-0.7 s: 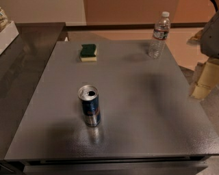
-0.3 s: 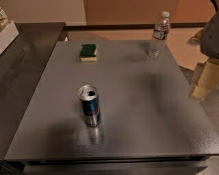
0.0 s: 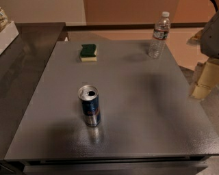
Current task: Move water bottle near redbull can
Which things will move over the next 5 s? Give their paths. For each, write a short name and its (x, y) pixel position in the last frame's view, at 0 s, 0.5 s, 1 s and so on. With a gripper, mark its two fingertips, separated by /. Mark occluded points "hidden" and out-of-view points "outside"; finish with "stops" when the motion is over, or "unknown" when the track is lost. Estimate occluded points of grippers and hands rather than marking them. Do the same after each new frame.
clear plastic water bottle: (159, 36) (159, 36) (159, 36) (159, 36) (159, 36) (159, 36) (159, 36) (159, 35) (160, 34) (157, 35) (153, 42)
robot gripper: (194, 98)/(189, 42) (177, 79)/(185, 37) (168, 67)/(184, 34) (164, 58)/(183, 29) (159, 51)/(179, 25) (154, 45)/(173, 24) (149, 40)/(165, 23) (151, 35)/(157, 28) (152, 33)/(158, 27) (150, 35)/(156, 27) (145, 42)/(152, 32)

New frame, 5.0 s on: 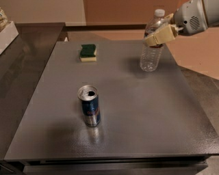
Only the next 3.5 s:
clear plastic water bottle: (153, 42) (139, 54) (128, 66) (119, 77) (113, 83) (111, 87) stops
robot gripper: (145, 42)/(152, 32) (131, 56)/(137, 45) (120, 70)/(126, 56) (111, 80)/(117, 65) (106, 88)/(112, 72) (103, 92)/(109, 75) (108, 102)/(107, 66) (113, 111)/(105, 57)

